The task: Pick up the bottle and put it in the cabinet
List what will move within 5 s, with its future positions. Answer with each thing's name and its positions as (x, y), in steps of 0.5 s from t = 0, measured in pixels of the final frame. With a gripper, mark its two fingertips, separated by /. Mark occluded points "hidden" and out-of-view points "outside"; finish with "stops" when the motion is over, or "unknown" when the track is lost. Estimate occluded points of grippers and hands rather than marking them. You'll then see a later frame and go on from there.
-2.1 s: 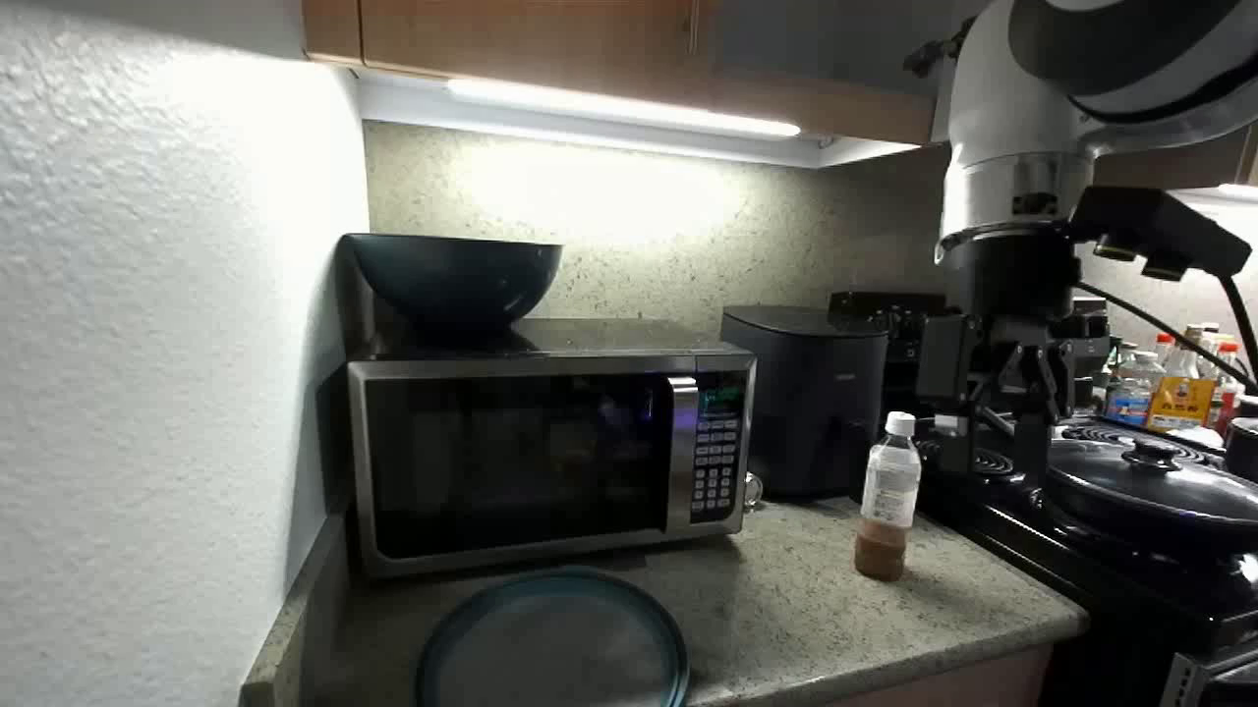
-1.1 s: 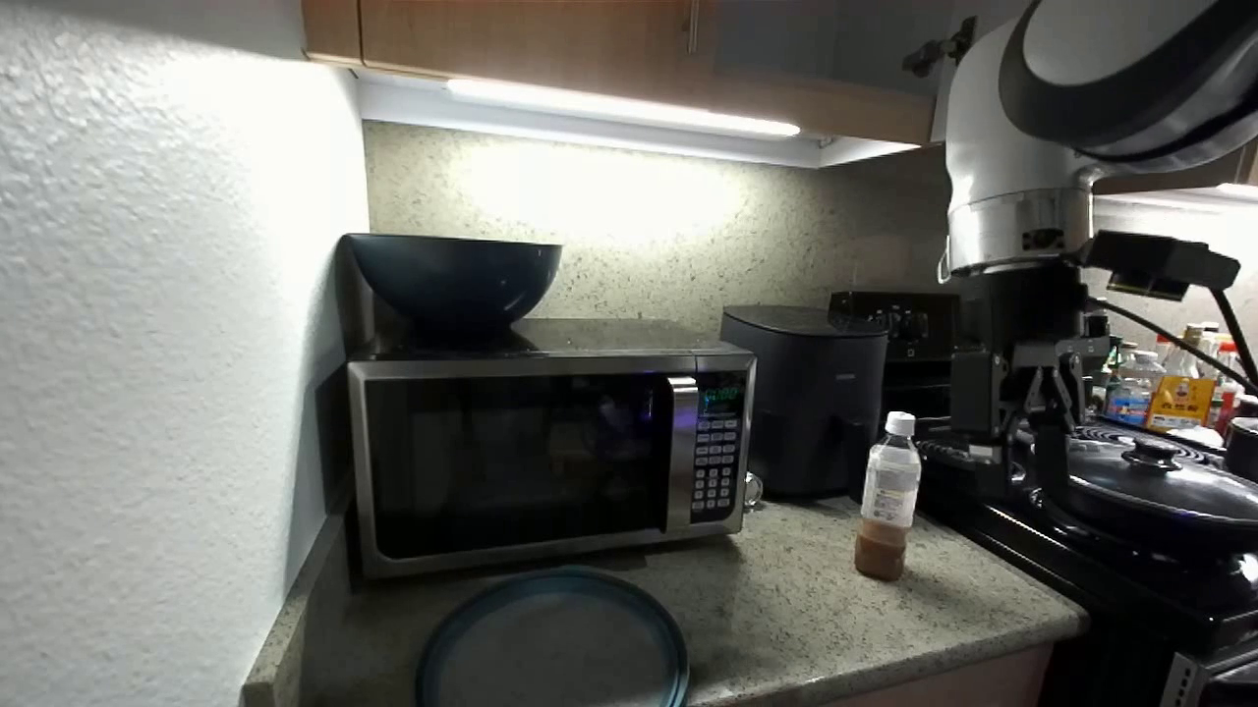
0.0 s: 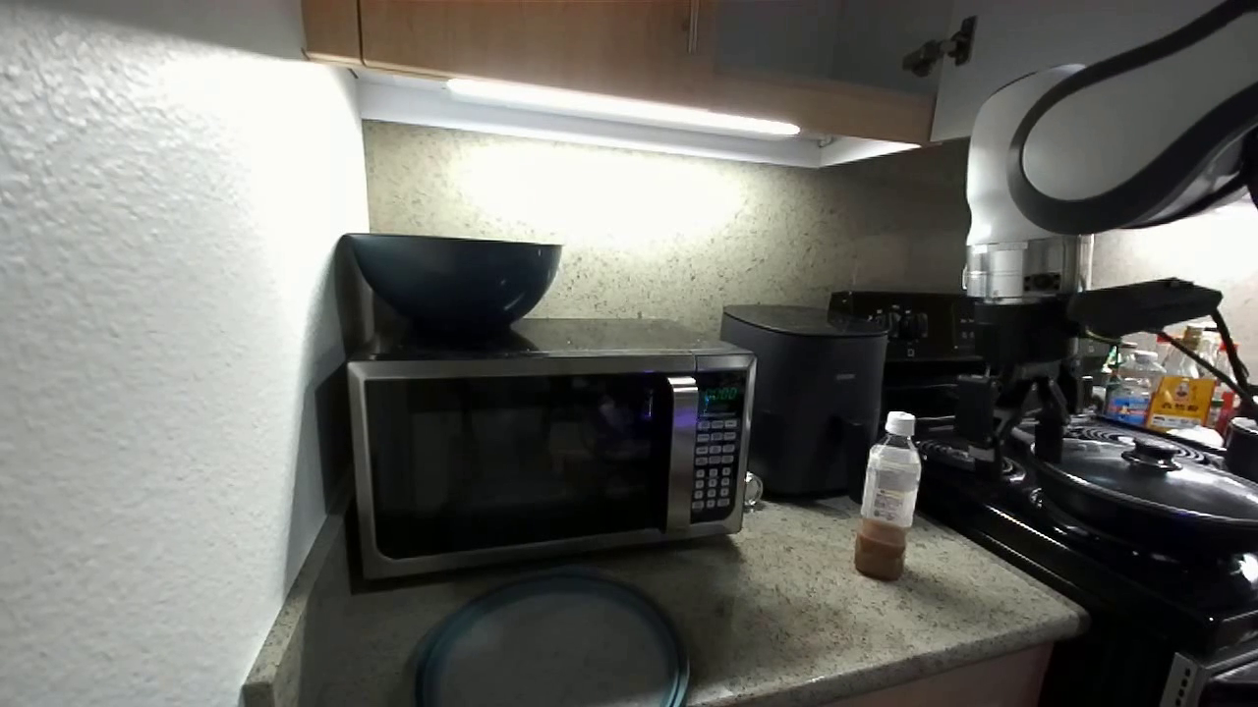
gripper: (1049, 463)/(993, 485) (984, 428)/(927, 439) (979, 426)/(923, 437) (960, 414)/(905, 425) (938, 415)/(886, 427) (926, 417)/(877, 431) (947, 427)/(897, 444) (931, 438)/(899, 448) (930, 433)/(890, 446) stops

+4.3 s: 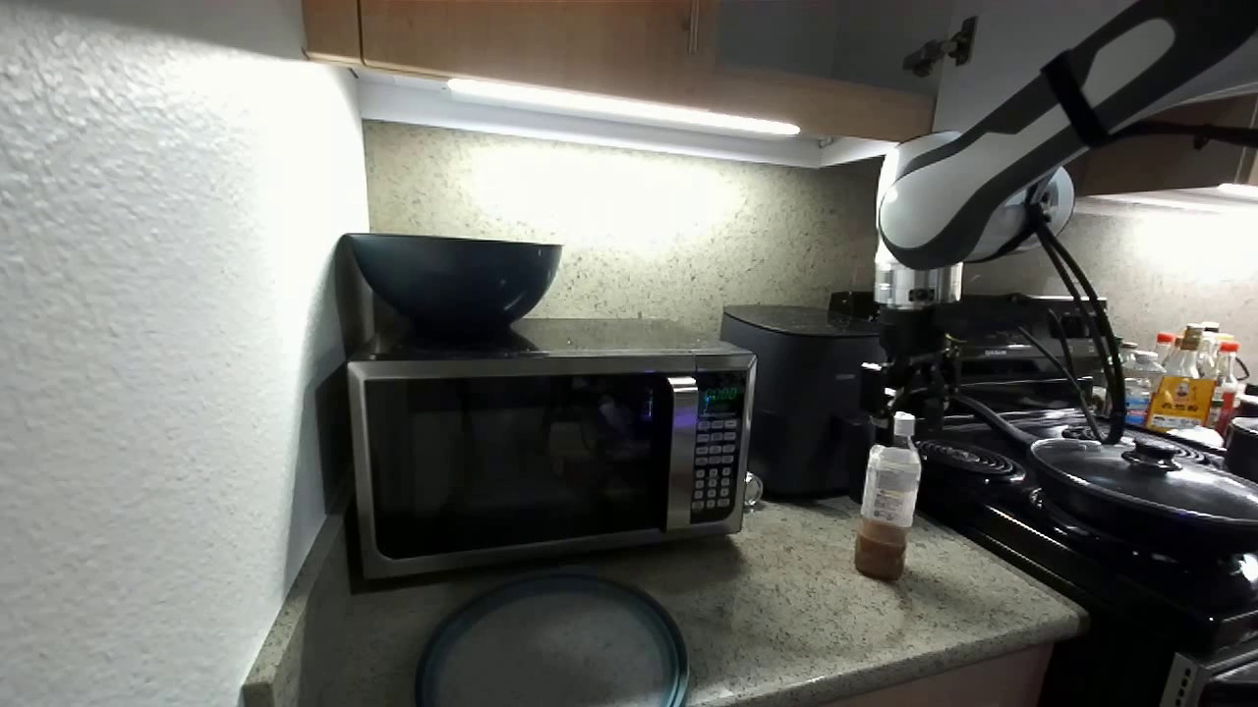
clear plastic bottle with brown contents: (887, 501) (887, 500) (887, 499) (889, 498) (901, 493) (916, 480) (938, 439) (940, 443) (898, 355) (892, 258) (906, 185)
gripper: (932, 429)/(887, 444) (934, 431)/(886, 447) (923, 435)/(881, 449) (905, 437)/(882, 445) (904, 433)/(884, 439) (930, 419)/(907, 424) (966, 367)/(938, 369) (962, 382)/(934, 385) (924, 303)/(898, 307) (930, 198)/(904, 198) (937, 197)/(911, 194)

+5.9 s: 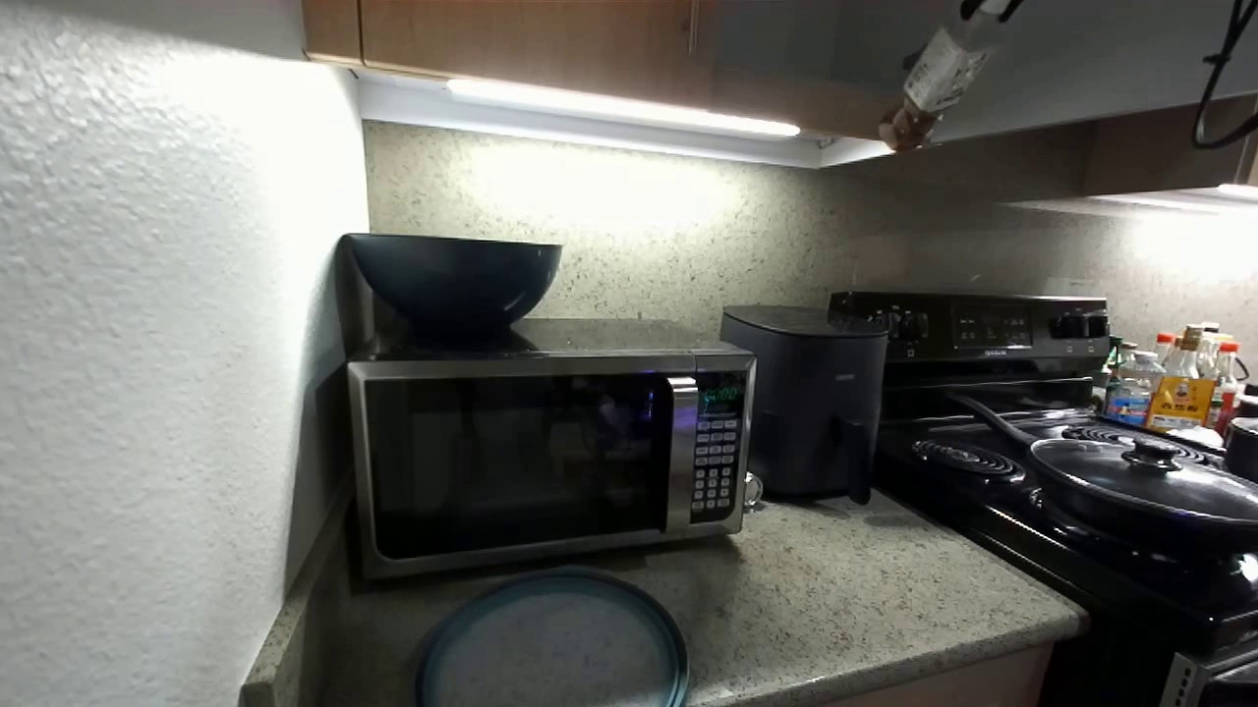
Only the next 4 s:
clear plastic bottle with brown contents: (940, 79) (942, 10) (894, 6) (841, 29) (800, 49) (843, 47) (834, 49) (815, 55) (809, 61)
gripper: (1000, 14)/(969, 12) outside outside (863, 51)/(843, 41) (836, 52)/(817, 39) (892, 28)/(873, 16) (873, 31)/(855, 19) (850, 49)/(820, 29) (865, 82)/(815, 61)

